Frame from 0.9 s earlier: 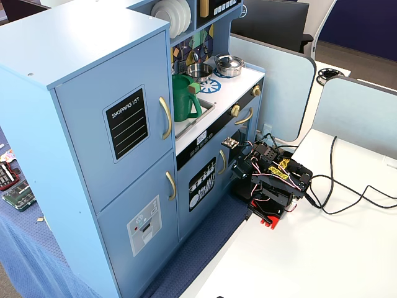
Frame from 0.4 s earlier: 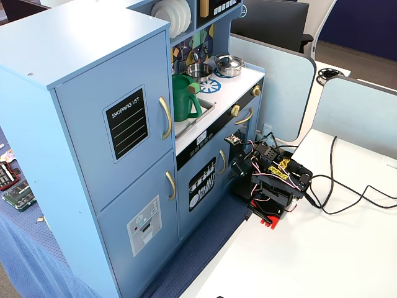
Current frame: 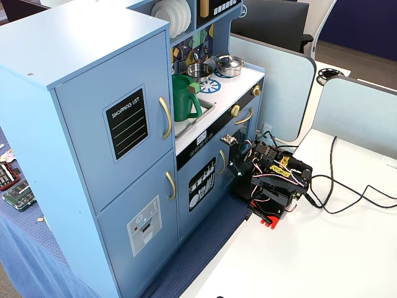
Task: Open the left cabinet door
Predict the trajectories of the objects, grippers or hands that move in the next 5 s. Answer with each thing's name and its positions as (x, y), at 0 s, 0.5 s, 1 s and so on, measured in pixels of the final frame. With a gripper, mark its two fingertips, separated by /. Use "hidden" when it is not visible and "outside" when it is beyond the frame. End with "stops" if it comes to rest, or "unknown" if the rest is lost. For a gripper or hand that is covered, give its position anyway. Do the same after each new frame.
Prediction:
blue cabinet door with shopping list: (122, 118) (122, 118) (122, 118) (122, 118) (126, 120) (135, 126) (134, 125) (135, 126) (141, 133) (145, 139) (145, 139)
gripper: (230, 176)/(230, 176) (195, 133)/(195, 133) (181, 118)/(180, 121) (172, 120)/(172, 126) (167, 127)/(167, 133) (179, 139)/(180, 145) (197, 118)/(197, 123) (189, 125)/(188, 129) (183, 144)/(184, 152) (182, 152)/(185, 161) (199, 135)/(197, 139)

